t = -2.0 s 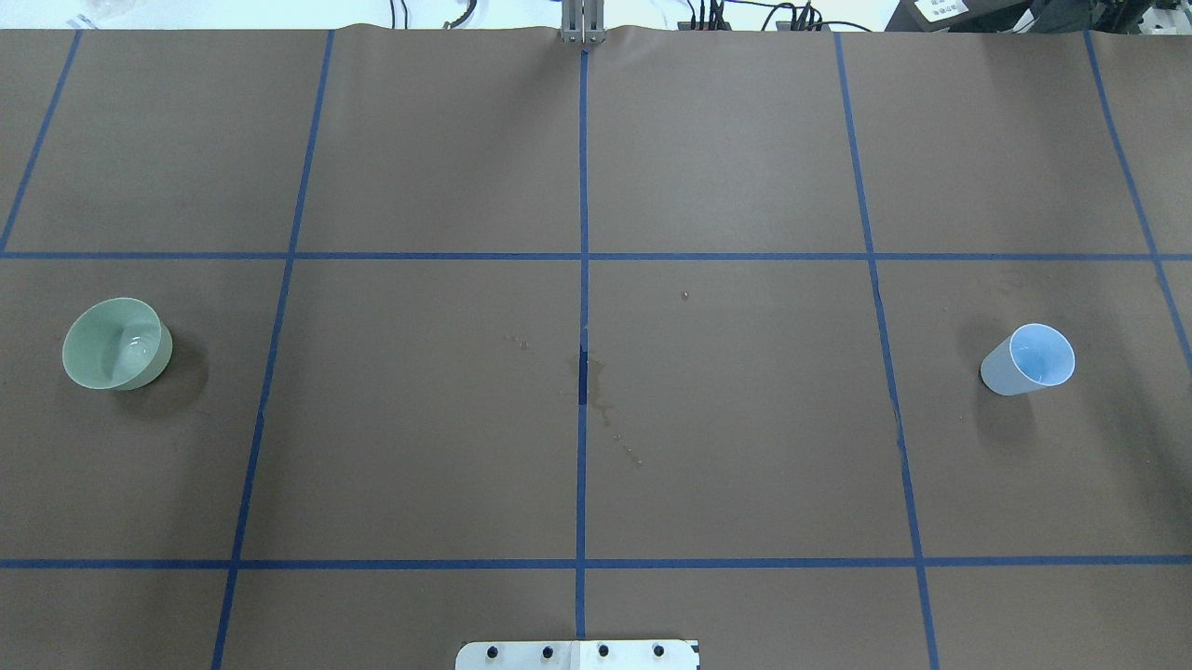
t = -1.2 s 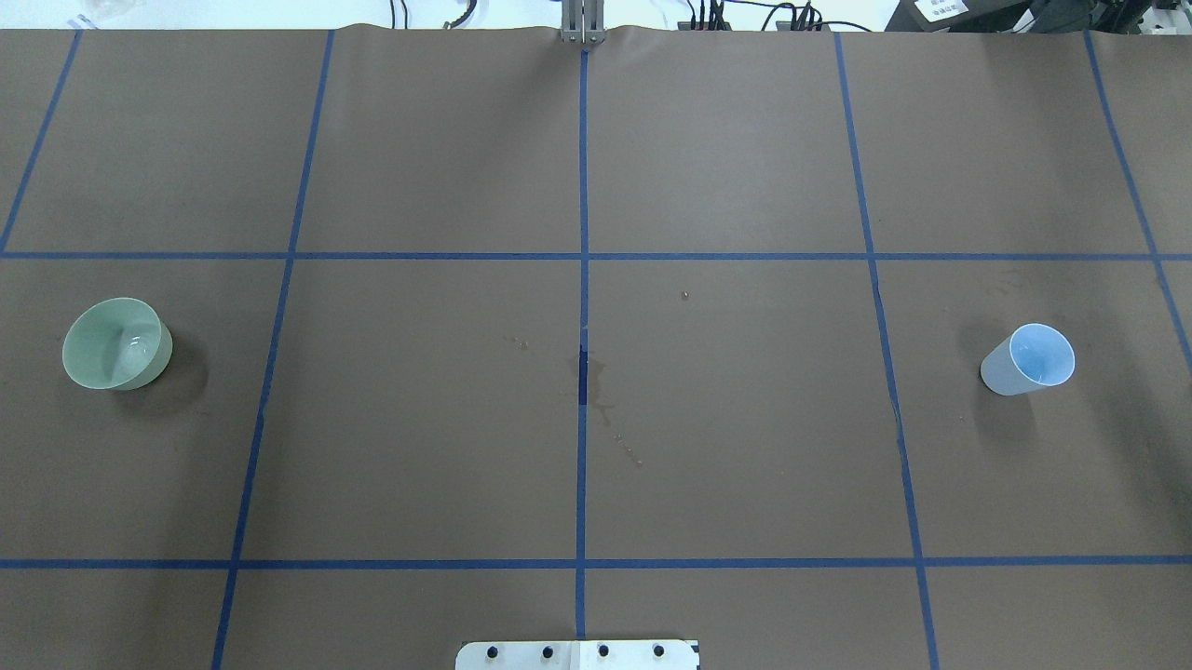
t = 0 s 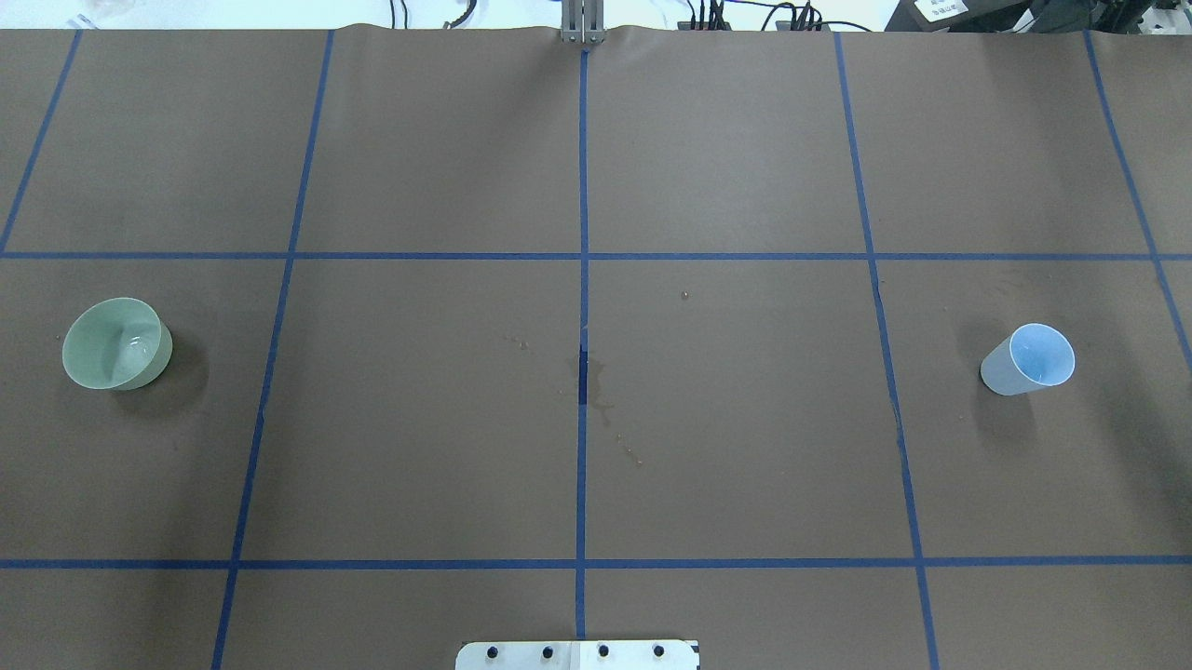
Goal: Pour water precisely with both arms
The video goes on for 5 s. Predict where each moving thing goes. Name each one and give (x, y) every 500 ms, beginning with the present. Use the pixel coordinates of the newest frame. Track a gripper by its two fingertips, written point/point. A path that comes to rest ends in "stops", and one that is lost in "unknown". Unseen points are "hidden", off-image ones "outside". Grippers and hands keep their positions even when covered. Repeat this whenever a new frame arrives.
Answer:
pale green bowl: (117, 344) (117, 344) (117, 344) (117, 344) (117, 344) (117, 344) (117, 344) (117, 345) (114, 347) (148, 337) (204, 319)
robot's left gripper: outside outside outside outside/(46, 320) outside/(57, 325) (6, 319)/(69, 329) (24, 328)/(80, 337) (39, 335)/(85, 344) (63, 340)/(73, 342) (87, 339)/(88, 340) (149, 313)/(151, 313)

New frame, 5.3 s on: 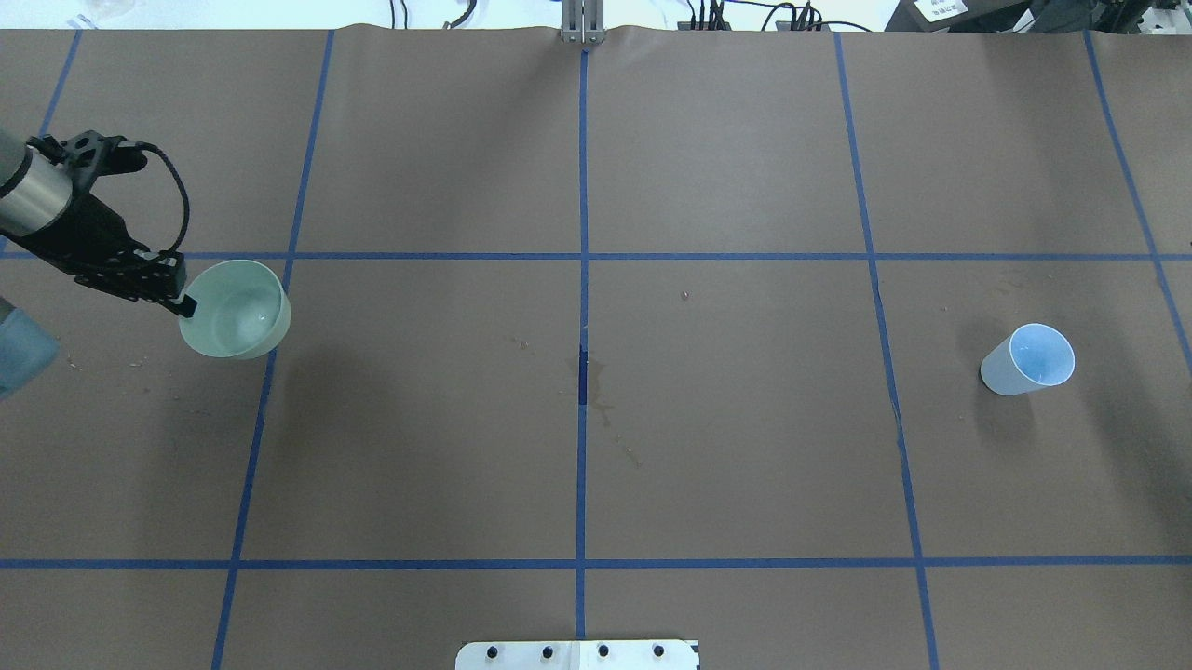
pale green bowl: (235, 309) (481, 328) (577, 336) (597, 340) (595, 345) (594, 350) stops
robot's left gripper: (238, 309)/(240, 308) (436, 336)/(437, 336) (537, 343)/(539, 342) (550, 343)/(551, 343) (548, 350)/(550, 350) (543, 353)/(545, 353) (534, 355)/(545, 354) (503, 350)/(572, 345) (442, 356)/(516, 349) (412, 360)/(486, 353) (408, 360)/(482, 352)
robot's right gripper: outside outside outside outside outside outside outside outside (1140, 282)/outside (1098, 306)/(1156, 312) (1097, 307)/(1153, 313)

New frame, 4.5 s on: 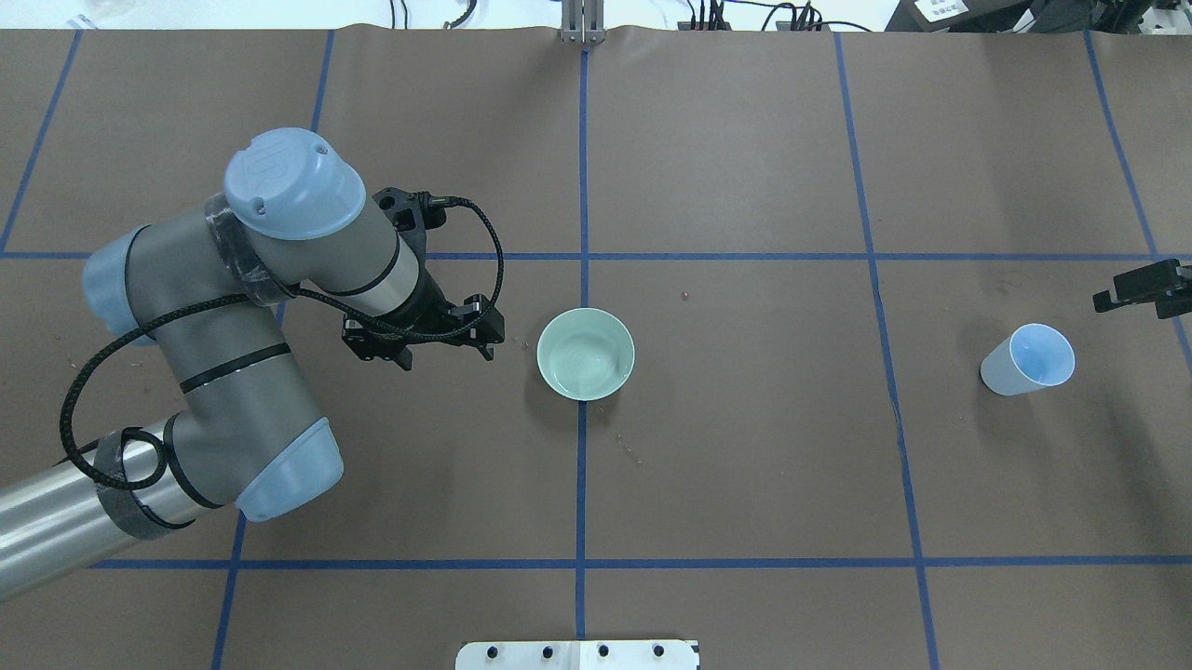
robot's left gripper: (412, 360)/(486, 352) (408, 360)/(482, 352) (403, 358)/(477, 350) (371, 353)/(447, 345) stops
robot's right gripper: (1099, 306)/(1157, 311) (1097, 307)/(1152, 312) (1096, 305)/(1154, 323) (1098, 306)/(1156, 337) (1113, 312)/(1164, 332) (1112, 321)/(1157, 318) (1090, 329)/(1123, 313) (1100, 323)/(1137, 299) (1092, 356)/(1131, 331) (1099, 393)/(1137, 360) (1086, 395)/(1123, 355)

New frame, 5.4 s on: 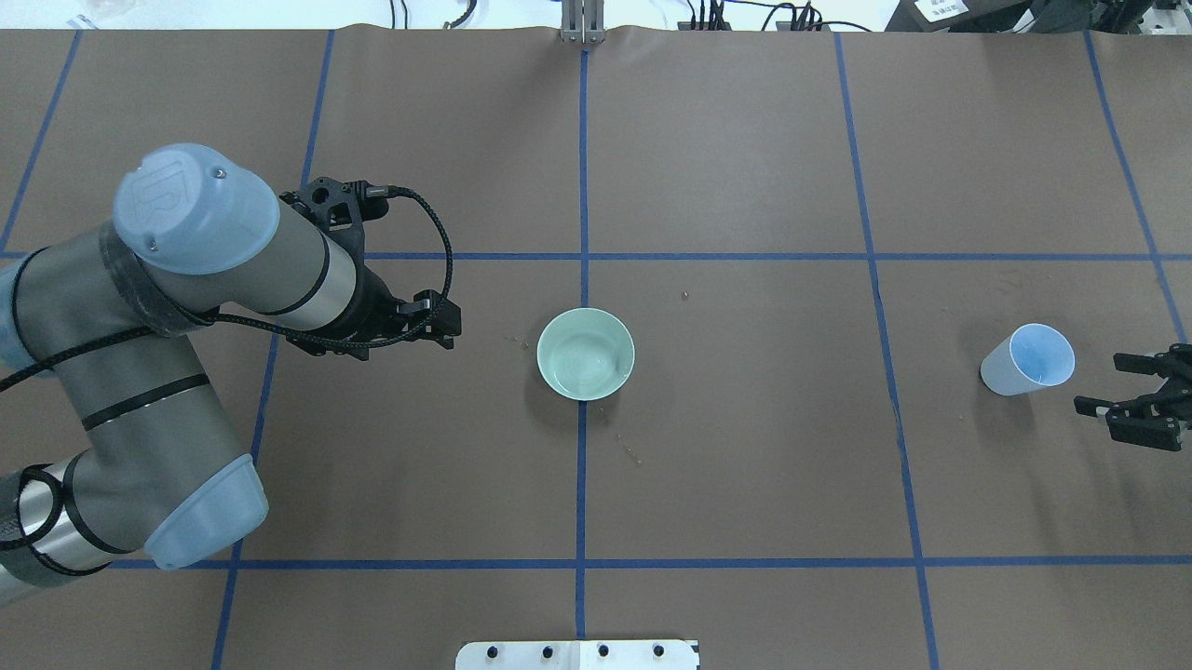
light blue cup: (1028, 359) (1028, 359) (1028, 359) (1028, 359) (1028, 359) (1028, 359) (1027, 359) (1024, 357) (1021, 355) (1002, 346) (949, 323)
robot's left gripper: (369, 349)/(446, 340) (370, 347)/(448, 338) (368, 347)/(447, 338) (361, 349)/(441, 339) (361, 348)/(441, 338) (361, 347)/(441, 337) (363, 346)/(445, 336) (364, 345)/(447, 334) (364, 345)/(447, 335) (363, 345)/(446, 335) (350, 328)/(432, 320)
robot's right gripper: (1075, 404)/(1112, 364) (1057, 399)/(1095, 360) (1045, 403)/(1084, 365) (1030, 390)/(1070, 353) (1016, 393)/(1057, 357) (1001, 384)/(1042, 349) (1001, 379)/(1042, 344) (1001, 378)/(1040, 345) (1000, 374)/(1033, 345) (981, 366)/(1014, 337) (920, 339)/(954, 310)

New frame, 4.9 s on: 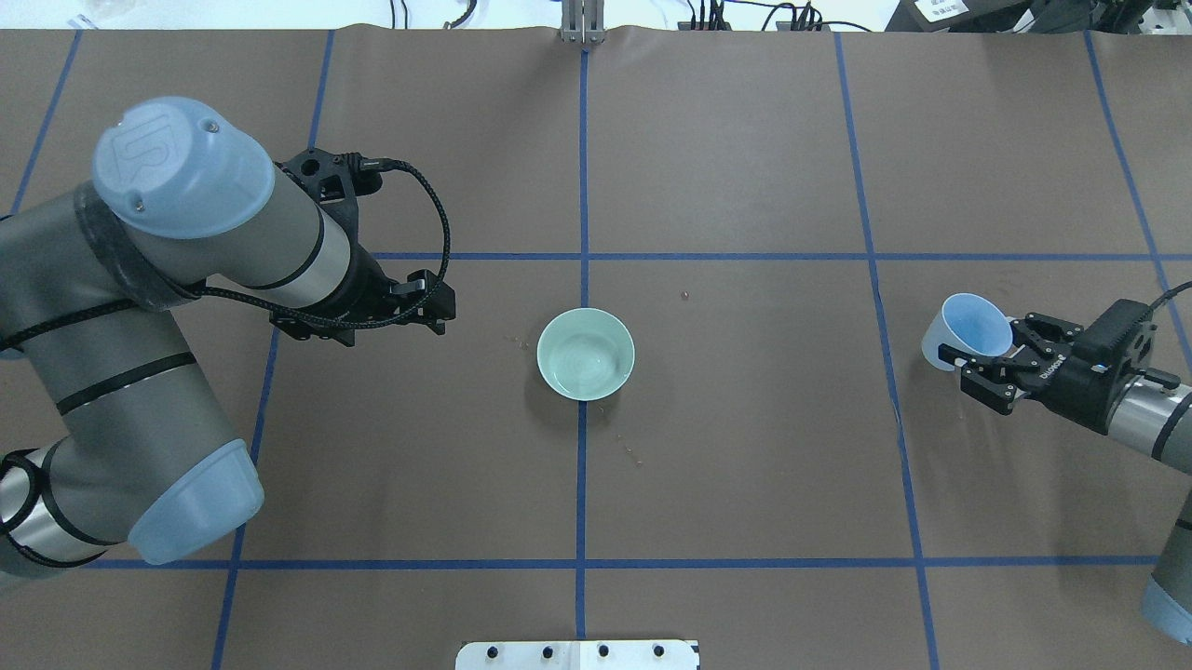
light blue cup: (967, 331) (901, 300) (829, 300) (745, 333) (680, 346) (645, 354) (638, 356) (641, 353) (643, 349) stops
robot's left gripper: (355, 335)/(437, 326) (325, 299)/(405, 296) (288, 266)/(365, 272) (265, 249)/(340, 262) (249, 248)/(322, 261) (243, 245)/(314, 257) stops
robot's right gripper: (938, 347)/(972, 319) (871, 319)/(909, 288) (802, 322)/(841, 287) (727, 359)/(767, 320) (666, 374)/(706, 332) (630, 386)/(668, 342) (622, 387)/(656, 340) (633, 382)/(665, 336) (629, 376)/(660, 330) stops

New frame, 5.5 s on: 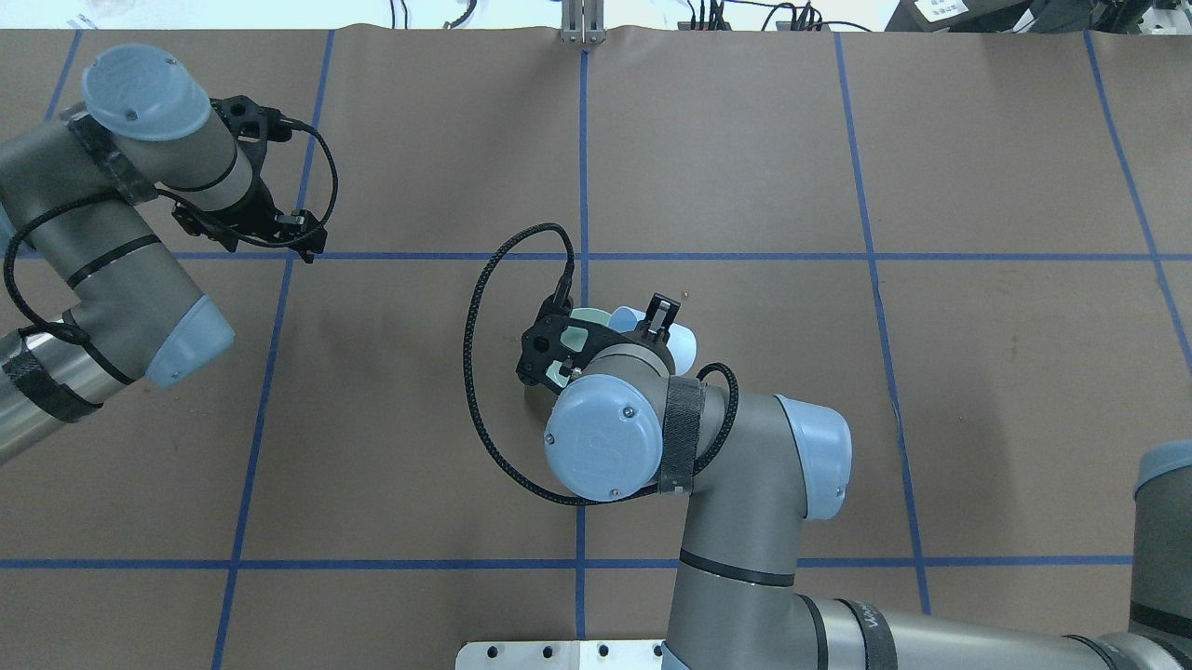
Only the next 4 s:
light blue cup: (650, 342) (650, 340) (650, 338) (650, 335) (647, 332) (646, 323) (646, 310) (684, 299) (769, 282)
robot's right gripper: (637, 370)/(659, 320) (636, 368)/(657, 318) (637, 368)/(657, 316) (638, 365)/(658, 313) (637, 363)/(656, 312) (624, 359)/(647, 310) (623, 343)/(652, 294) (666, 327)/(707, 285) (750, 303)/(794, 269)

